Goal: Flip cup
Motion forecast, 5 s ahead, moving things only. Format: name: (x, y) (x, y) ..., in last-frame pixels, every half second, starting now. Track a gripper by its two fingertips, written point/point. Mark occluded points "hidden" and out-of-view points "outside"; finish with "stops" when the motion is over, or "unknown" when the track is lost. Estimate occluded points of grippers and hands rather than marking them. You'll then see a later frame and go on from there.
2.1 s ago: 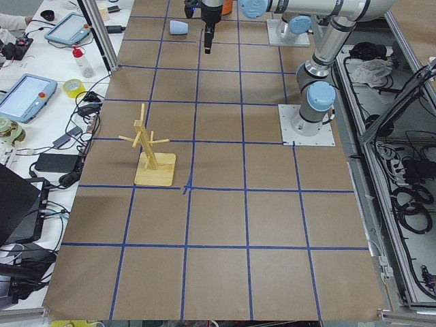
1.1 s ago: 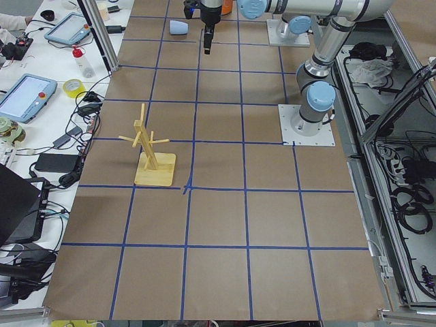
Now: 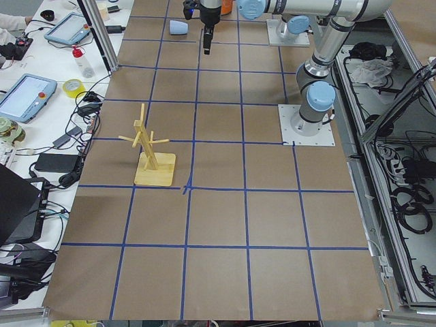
light blue cup: (178, 28) (178, 28) (178, 28) (178, 29) (177, 32) (177, 35) (179, 45) (183, 61) (187, 70) (189, 71) (189, 72)
robot's right gripper: outside (175, 9)/(175, 1) (174, 27)/(174, 18) (176, 35)/(175, 26) (176, 36)/(175, 28) (175, 38)/(171, 31) (184, 56)/(174, 49) (189, 71)/(176, 67) (193, 75)/(180, 73) (196, 77)/(182, 75) (196, 73)/(181, 71)

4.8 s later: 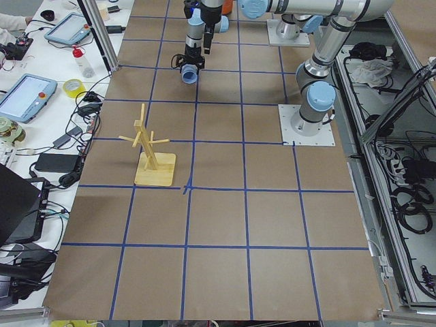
robot's left gripper: (207, 55)/(209, 41) (207, 54)/(210, 39) (209, 50)/(211, 34) (200, 57)/(201, 38) (188, 74)/(189, 55) (186, 79)/(185, 61) (191, 77)/(189, 61) (190, 73)/(186, 58) (188, 68)/(186, 62) (184, 63)/(184, 62) (180, 65)/(180, 64)
robot's right gripper: (197, 75)/(181, 74) (196, 63)/(180, 60) (201, 31)/(184, 27) (208, 1)/outside outside outside outside stops

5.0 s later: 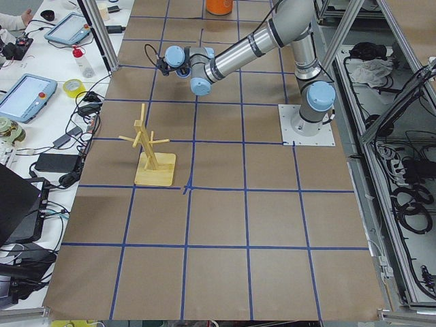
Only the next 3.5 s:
light blue cup: (183, 67) (175, 84) (166, 100) (161, 109) (158, 113) stops
robot's left gripper: (181, 64)/(180, 63) (180, 81)/(180, 80) (170, 97)/(170, 96) (159, 105)/(159, 104) (160, 108)/(161, 107) (162, 109)/(164, 104) (161, 106)/(166, 96) (174, 79)/(178, 68)

